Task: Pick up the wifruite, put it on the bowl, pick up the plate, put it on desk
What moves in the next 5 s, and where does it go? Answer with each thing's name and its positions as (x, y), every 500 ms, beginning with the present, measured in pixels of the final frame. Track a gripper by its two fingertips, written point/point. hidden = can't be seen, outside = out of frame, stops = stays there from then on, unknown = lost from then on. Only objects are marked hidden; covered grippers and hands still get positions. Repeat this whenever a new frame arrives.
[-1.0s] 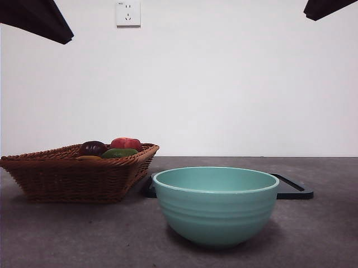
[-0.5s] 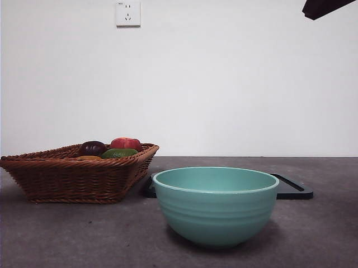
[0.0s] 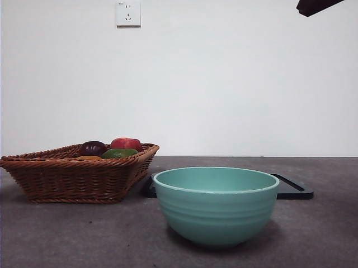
right gripper: (304, 15)/(299, 9) (304, 15)/(299, 9) (304, 15)/(299, 9) (304, 15)/(299, 9) (304, 15)/(299, 9) (317, 4)/(313, 1) outside outside outside outside outside

